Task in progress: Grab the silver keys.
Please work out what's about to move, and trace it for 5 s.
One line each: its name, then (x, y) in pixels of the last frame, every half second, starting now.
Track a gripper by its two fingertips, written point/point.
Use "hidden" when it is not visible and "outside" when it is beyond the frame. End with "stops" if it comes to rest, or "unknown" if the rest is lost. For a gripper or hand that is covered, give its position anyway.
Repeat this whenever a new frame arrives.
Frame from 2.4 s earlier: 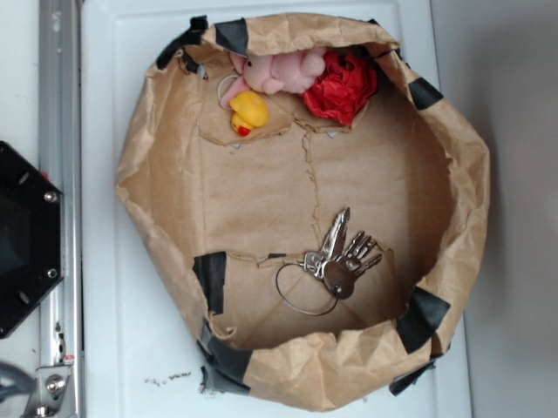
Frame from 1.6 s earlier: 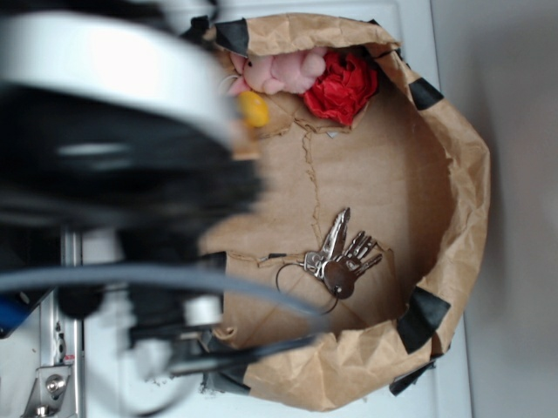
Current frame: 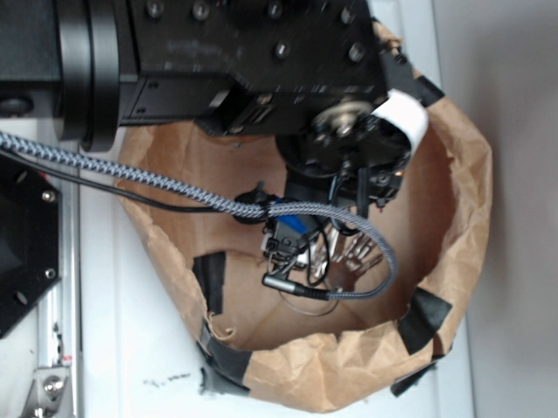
black robot gripper: (301, 193)/(362, 213) (270, 224)/(335, 241) (269, 246)/(333, 264) (278, 256)/(342, 274) (280, 250)/(343, 272) (283, 245)/(344, 270) (283, 241)/(343, 267) (279, 253)/(339, 277) (281, 257)/(338, 280) (290, 235)/(347, 259) (304, 203)/(362, 223)

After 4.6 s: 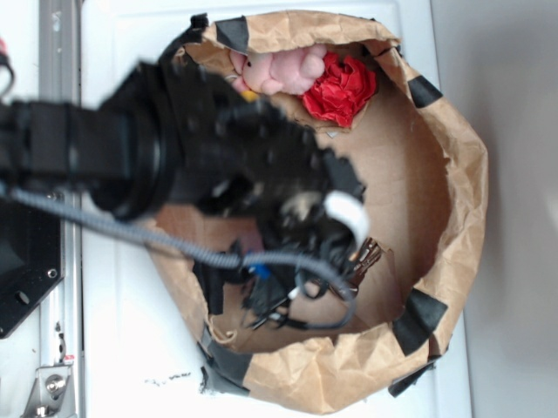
black robot gripper: (292, 231)/(349, 254) (307, 197)/(365, 215) (298, 196)/(357, 216) (300, 205)/(359, 225) (309, 203)/(365, 225) (318, 197)/(372, 224) (321, 193)/(373, 223) (319, 211)/(371, 237) (320, 219)/(370, 246) (324, 233)/(368, 259) (332, 240)/(357, 255)

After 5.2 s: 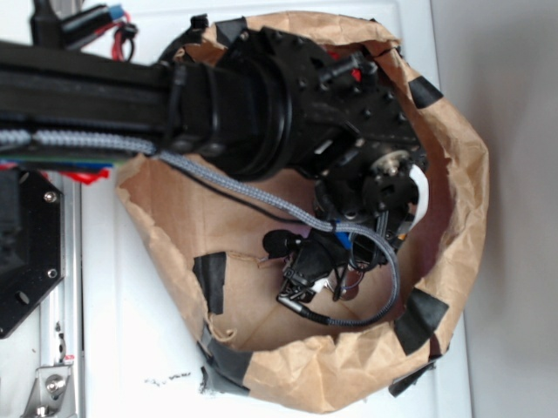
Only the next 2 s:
silver keys: (343, 259) (337, 252) (330, 207) hidden hidden
black robot gripper: (337, 243)/(352, 253) (329, 234)/(343, 243) (323, 183)/(337, 190) (283, 172)/(298, 177) (260, 165)/(276, 170)

